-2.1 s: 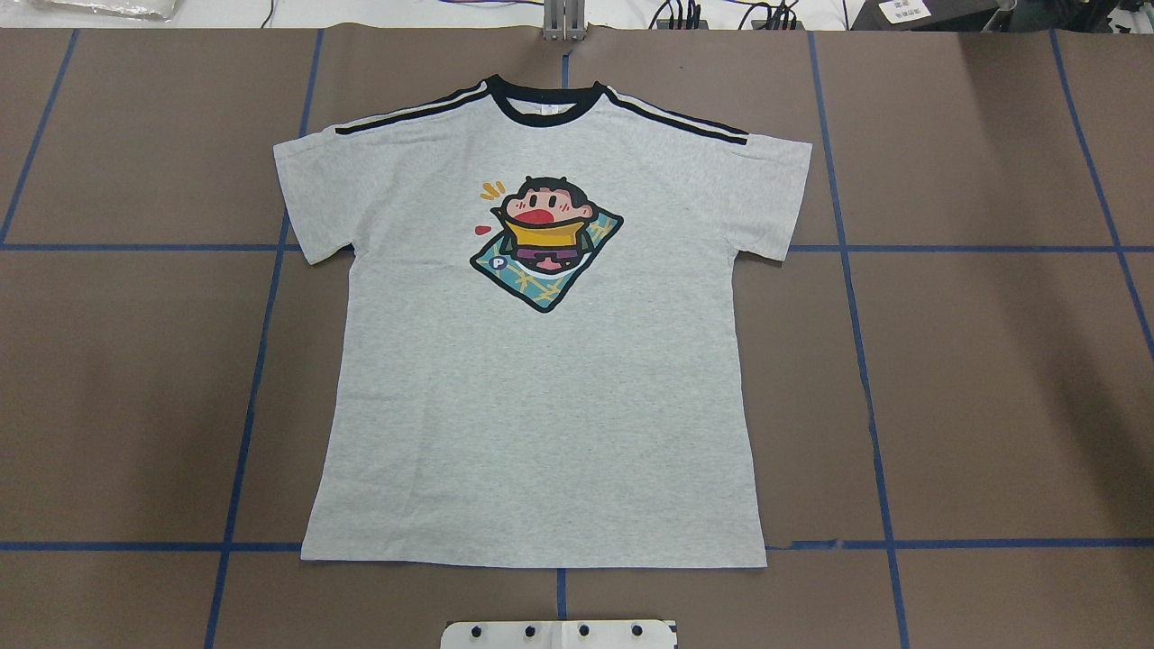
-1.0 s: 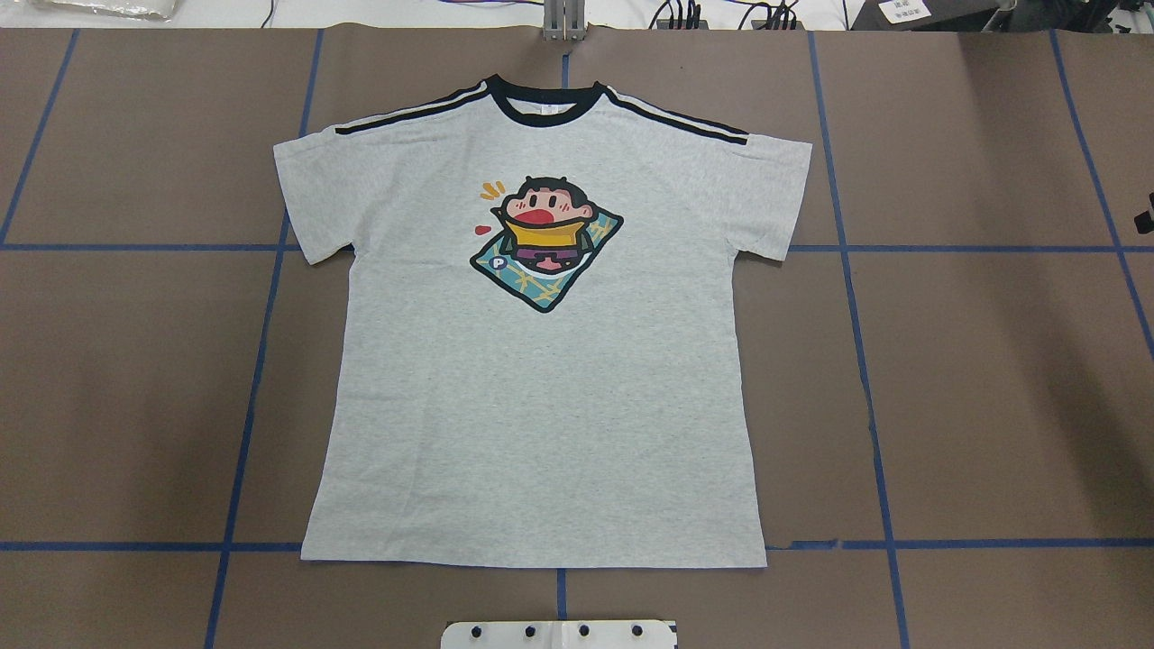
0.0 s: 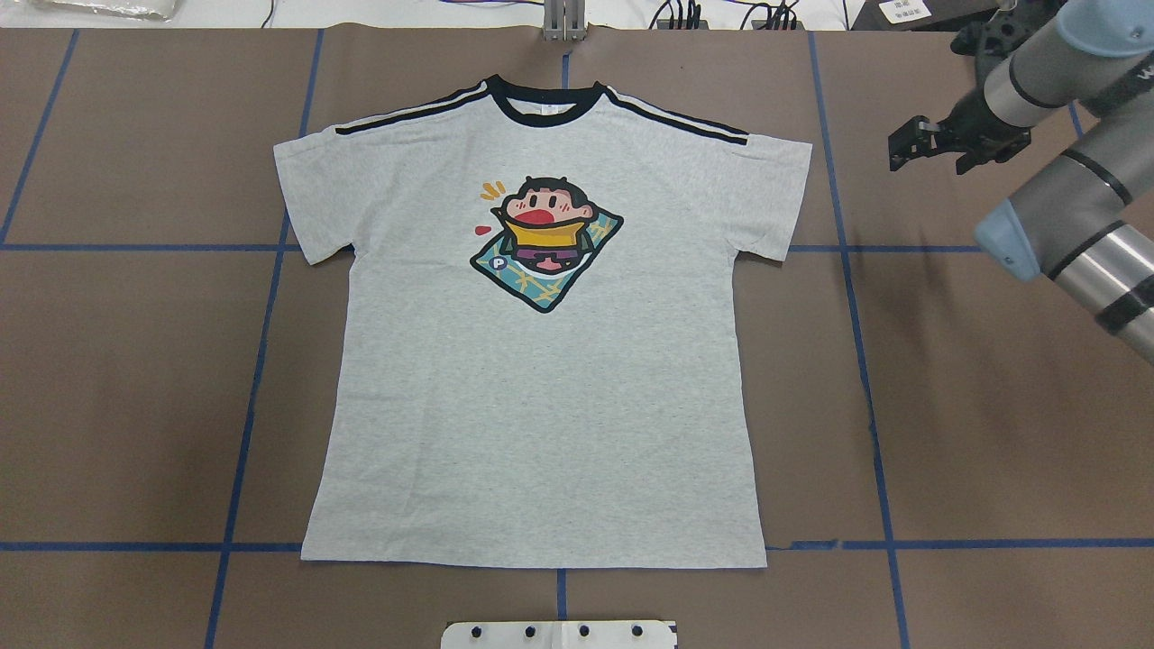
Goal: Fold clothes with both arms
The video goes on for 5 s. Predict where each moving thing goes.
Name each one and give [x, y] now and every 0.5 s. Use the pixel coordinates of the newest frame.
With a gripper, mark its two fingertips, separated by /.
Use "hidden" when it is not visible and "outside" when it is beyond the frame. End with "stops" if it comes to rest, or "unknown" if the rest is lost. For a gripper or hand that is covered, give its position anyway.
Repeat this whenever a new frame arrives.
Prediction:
robot's right gripper: [889, 165]/[951, 167] [821, 141]/[873, 146] [797, 136]/[845, 146] [789, 129]/[831, 137] [788, 139]/[824, 146] [796, 144]/[815, 148] [793, 135]/[794, 135] [736, 132]/[736, 132] [665, 136]/[665, 136] [652, 131]/[652, 131] [647, 130]/[648, 131]

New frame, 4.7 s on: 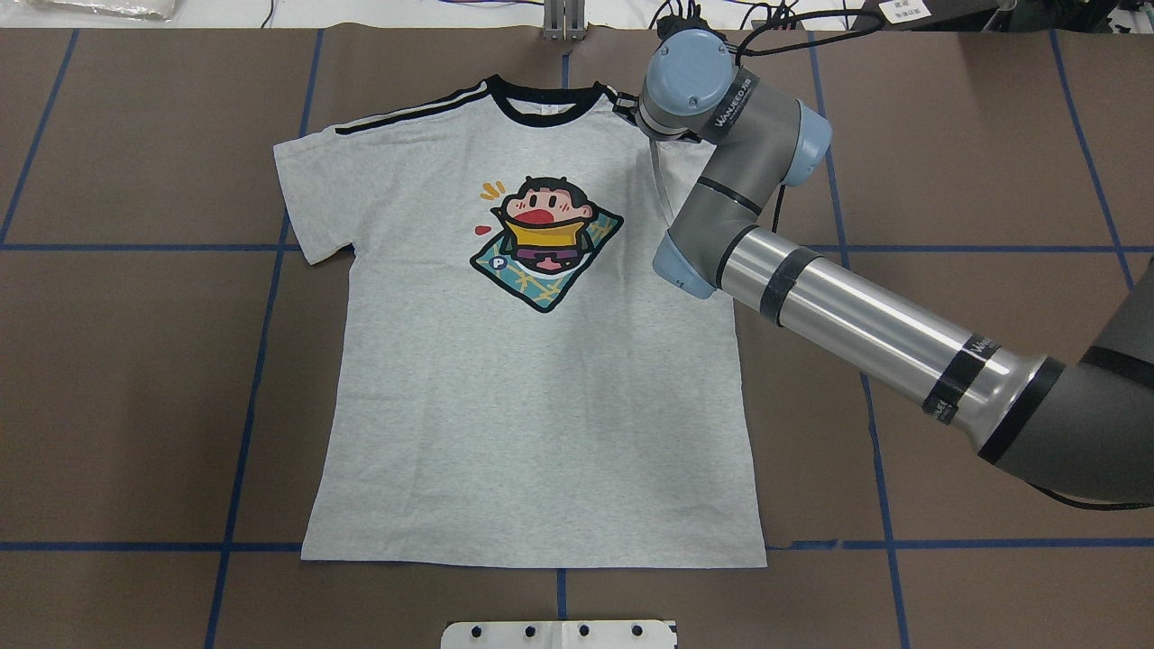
robot's left gripper: outside outside outside [46, 155]/[106, 152] [158, 158]/[210, 150] [228, 155]/[278, 145] [260, 156]/[304, 147] [271, 161]/[306, 155] [286, 161]/[297, 159] [313, 144]/[314, 144] [391, 143]/[392, 142]
robot's right gripper: [651, 131]/[651, 131] [635, 124]/[648, 129] [597, 98]/[654, 124] [669, 142]/[733, 165] [777, 167]/[844, 186] [800, 176]/[867, 194] stops

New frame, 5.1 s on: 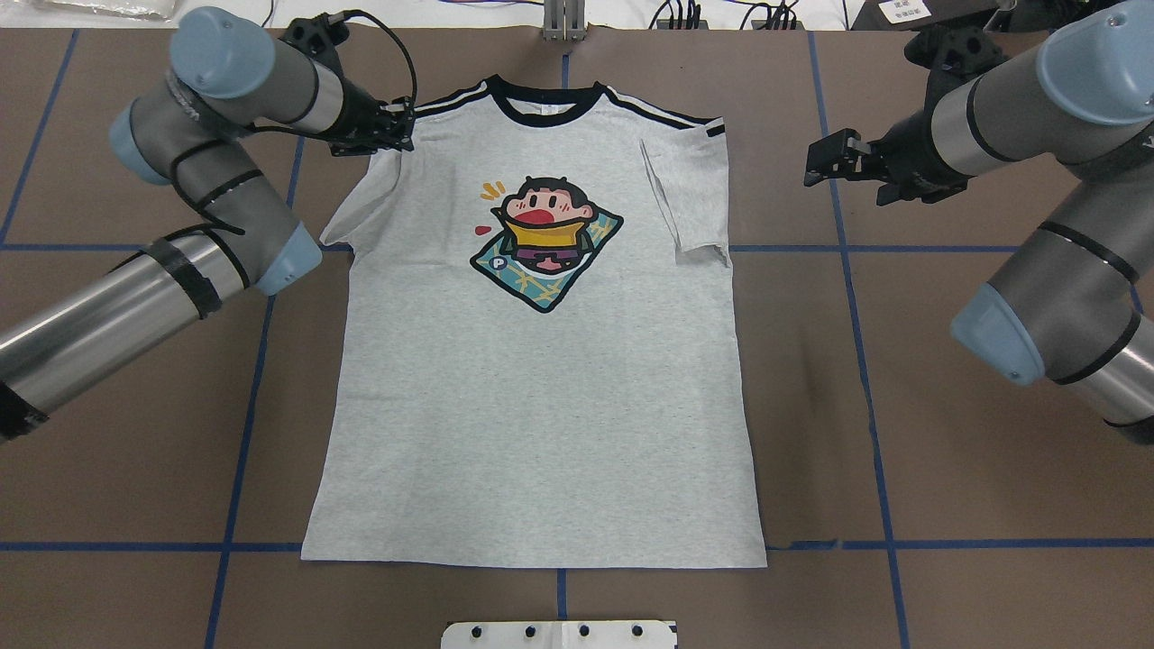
robot's left gripper: [408, 147]/[409, 147] [434, 145]/[435, 144] [438, 135]/[447, 131] [402, 171]/[451, 146] [344, 217]/[395, 188] [321, 233]/[370, 205] [327, 236]/[377, 207] [324, 240]/[374, 209] [309, 244]/[359, 214] [296, 250]/[346, 220] [293, 251]/[342, 221]
robot's right gripper: [808, 179]/[874, 197] [808, 180]/[875, 197] [808, 179]/[874, 197] [803, 210]/[868, 236] [737, 355]/[802, 390] [717, 458]/[772, 506] [735, 508]/[788, 560] [736, 537]/[785, 589] [736, 547]/[784, 596] [742, 554]/[775, 588] [745, 555]/[768, 579]

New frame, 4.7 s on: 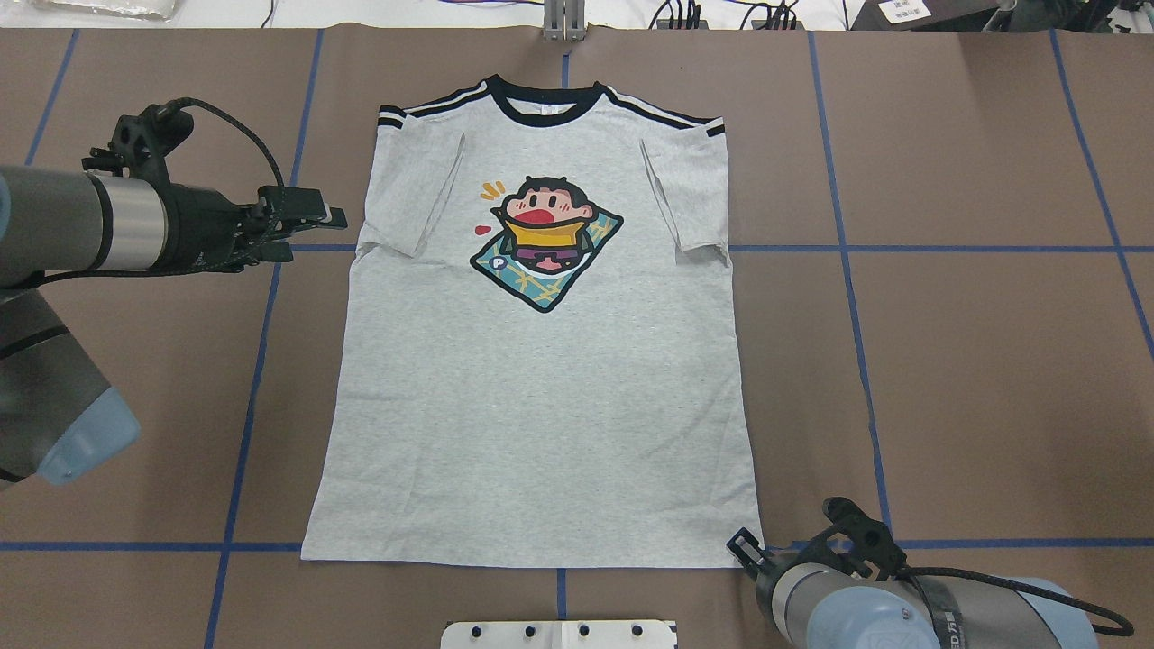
robot's left gripper: [294, 250]/[344, 221] [290, 253]/[339, 223] [288, 256]/[338, 225] [277, 311]/[326, 274] [270, 436]/[323, 399] [275, 512]/[333, 477] [287, 546]/[342, 511] [298, 558]/[345, 530] [301, 559]/[338, 537] [303, 563]/[336, 544] [321, 558]/[323, 557]
robot's right gripper: [742, 553]/[775, 586] [749, 559]/[762, 572] [754, 557]/[754, 557] [749, 554]/[749, 554] [746, 553]/[746, 553] [741, 546]/[742, 546] stops

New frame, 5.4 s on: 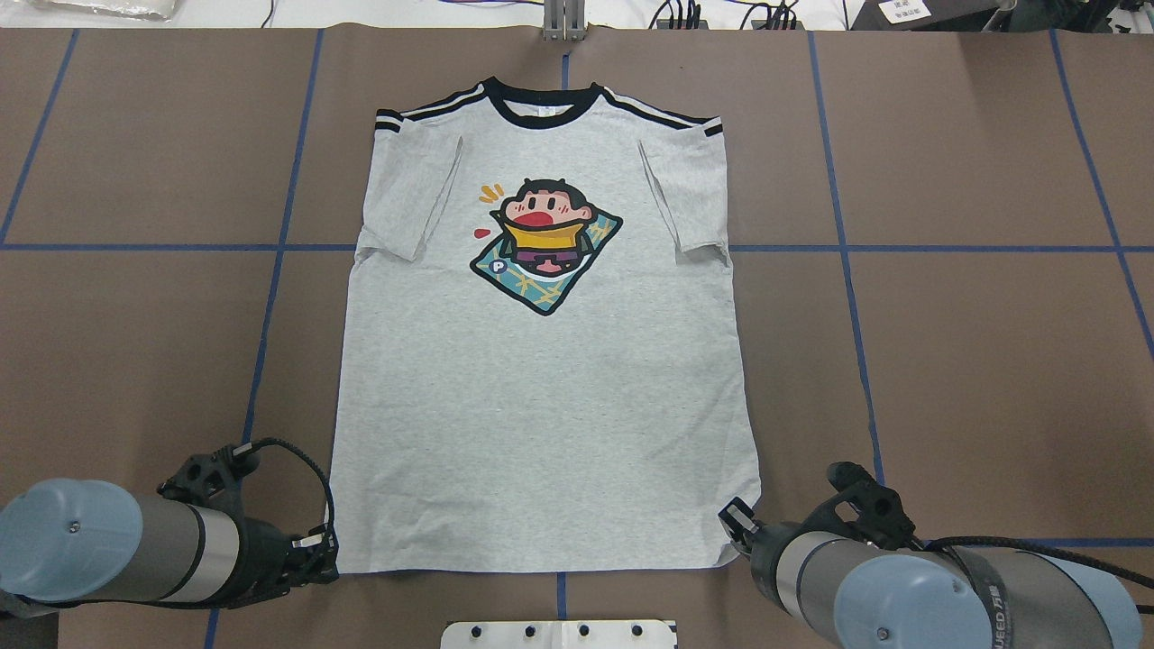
grey printed T-shirt: [545, 341] [550, 357] [559, 380] [558, 351] [557, 316] [556, 274] [554, 252] [555, 245] [555, 238] stops
robot's left gripper: [334, 573]/[335, 572] [340, 596]/[342, 595] [340, 598]/[342, 597] [345, 541]/[347, 539] [353, 368]/[355, 367] [350, 244]/[352, 243] [353, 189]/[355, 188] [363, 163]/[365, 163] [370, 154]/[372, 153] [368, 147]/[374, 145] [343, 127]/[357, 122]
robot's right gripper: [739, 541]/[740, 541] [772, 577]/[773, 577] [791, 619]/[791, 619] [794, 554]/[794, 555] [756, 432]/[756, 432] [754, 276]/[754, 277] [753, 188]/[753, 188] [748, 163]/[748, 164] [753, 150]/[753, 151] [744, 142]/[744, 142] [737, 125]/[738, 126]

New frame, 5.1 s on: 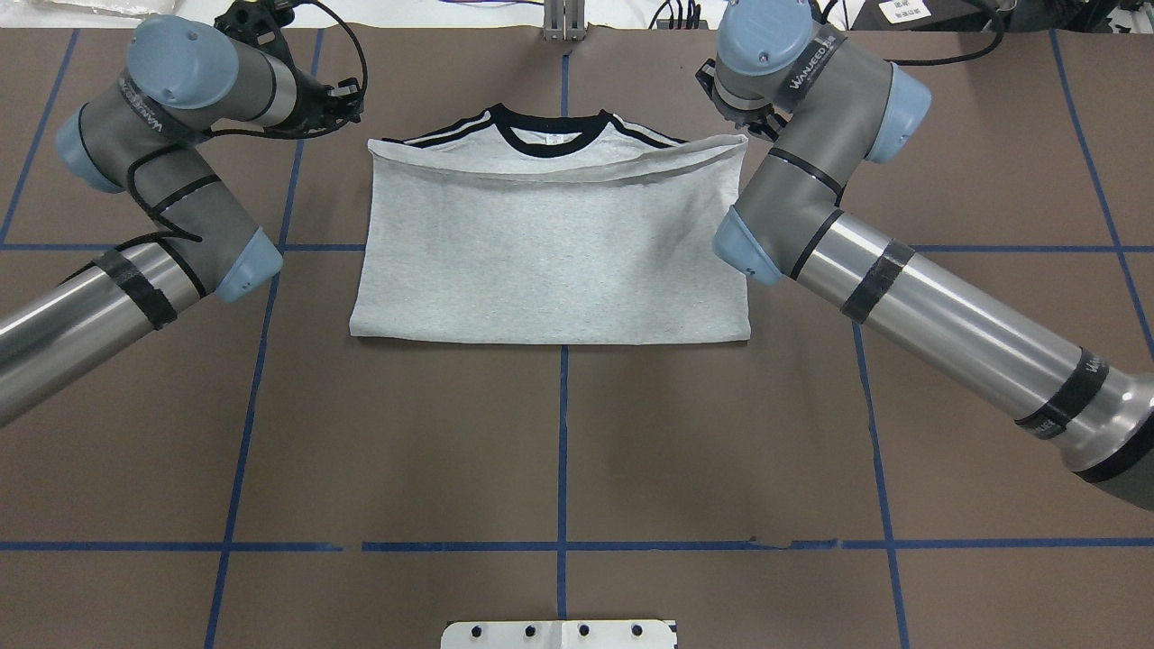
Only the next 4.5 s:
grey printed T-shirt: [555, 234] [555, 233] [555, 233] [555, 233] [555, 233] [555, 233] [557, 236] [581, 283] [625, 374] [646, 425]
robot's left gripper: [338, 124]/[356, 118] [327, 122]/[360, 110] [324, 124]/[358, 112] [324, 125]/[358, 113] [323, 125]/[358, 113] [324, 126]/[358, 114] [324, 126]/[358, 114] [337, 132]/[370, 120] [343, 187]/[376, 173] [344, 282]/[379, 260]
robot's right gripper: [732, 118]/[739, 123] [721, 139]/[748, 165] [731, 249]/[761, 280] [723, 296]/[756, 328] [718, 314]/[753, 347] [722, 320]/[747, 345] [731, 330]/[732, 331] [752, 396]/[754, 398] [754, 584]/[756, 586] [747, 628]/outside

